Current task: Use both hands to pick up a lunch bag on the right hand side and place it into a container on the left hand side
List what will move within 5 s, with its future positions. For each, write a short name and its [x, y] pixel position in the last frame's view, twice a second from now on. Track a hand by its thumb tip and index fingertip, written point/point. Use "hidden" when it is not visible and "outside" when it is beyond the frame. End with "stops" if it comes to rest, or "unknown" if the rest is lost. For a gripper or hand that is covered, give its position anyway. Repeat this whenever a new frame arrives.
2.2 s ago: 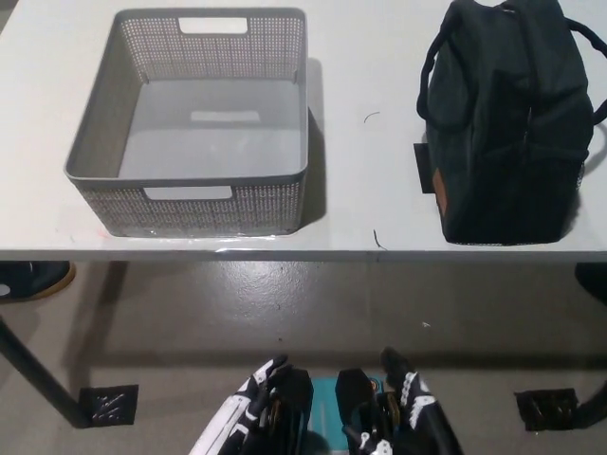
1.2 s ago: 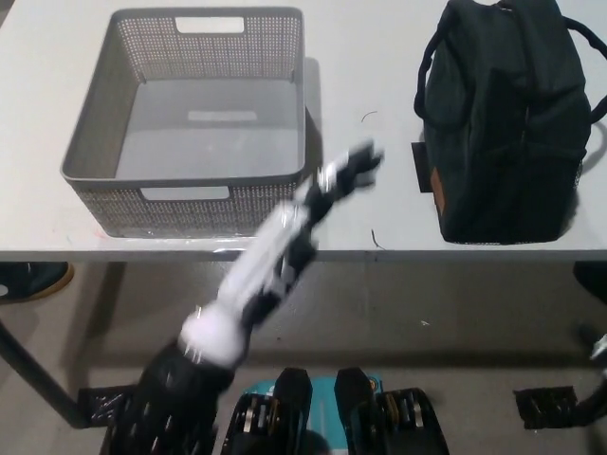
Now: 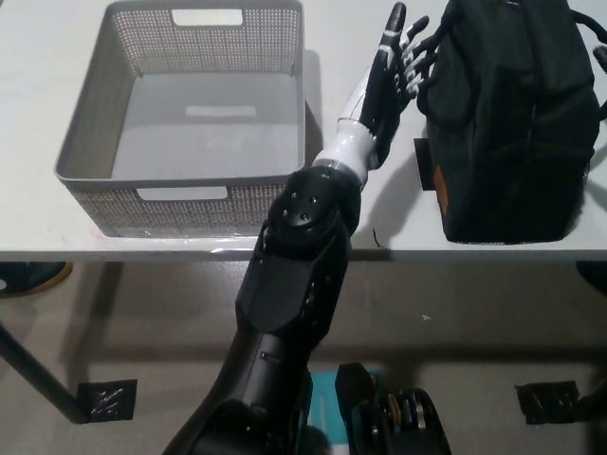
black lunch bag: [507, 118] [507, 118] [507, 118] [499, 114] [451, 110] [412, 107] [405, 101] [428, 95] [484, 83] [520, 50] [469, 16]
left robot hand: [399, 5]/[427, 18] [430, 26]/[433, 30] [456, 82]/[425, 71] [465, 106]/[429, 94] [414, 97]/[393, 93] [367, 92]/[358, 92] [355, 91]/[352, 91] [373, 80]/[374, 83] [427, 58]/[430, 65] [458, 19]/[461, 23] outside
right robot hand: [596, 49]/[605, 33] [571, 37]/[599, 20] [565, 42]/[586, 24] [542, 54]/[563, 45] [501, 79]/[514, 70] [469, 89]/[472, 79] [456, 73]/[459, 64] [474, 46]/[481, 26] [536, 19]/[543, 3] outside outside

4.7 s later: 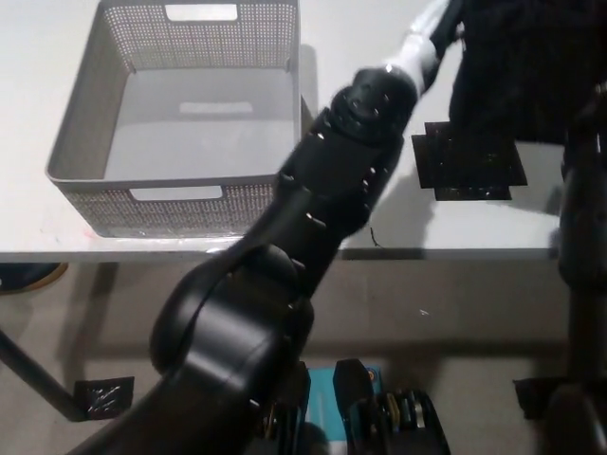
black lunch bag: [526, 33] [432, 5] [303, 1] [178, 11] [184, 47] [196, 83] [176, 87] [176, 85] [174, 86] [185, 86] [188, 85]
left robot hand: [461, 0]/[465, 0] outside outside outside outside [125, 24]/[124, 18] [67, 25]/[74, 19] [2, 2]/[26, 1] outside [2, 102]/[34, 61] [19, 289]/[109, 202]
right robot hand: outside outside outside outside outside [266, 51]/[295, 0] [391, 56]/[443, 0] [455, 15]/[535, 0] [498, 21]/[579, 0] [506, 136]/[572, 50] [523, 334]/[559, 213]

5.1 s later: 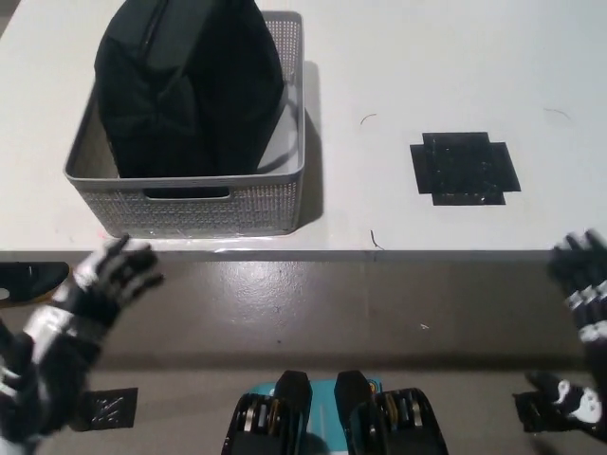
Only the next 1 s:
left robot hand: [23, 336]/[127, 237] [114, 344]/[189, 294] [156, 338]/[214, 311]
right robot hand: [527, 376]/[557, 251] [441, 389]/[448, 333] [410, 380]/[408, 354]

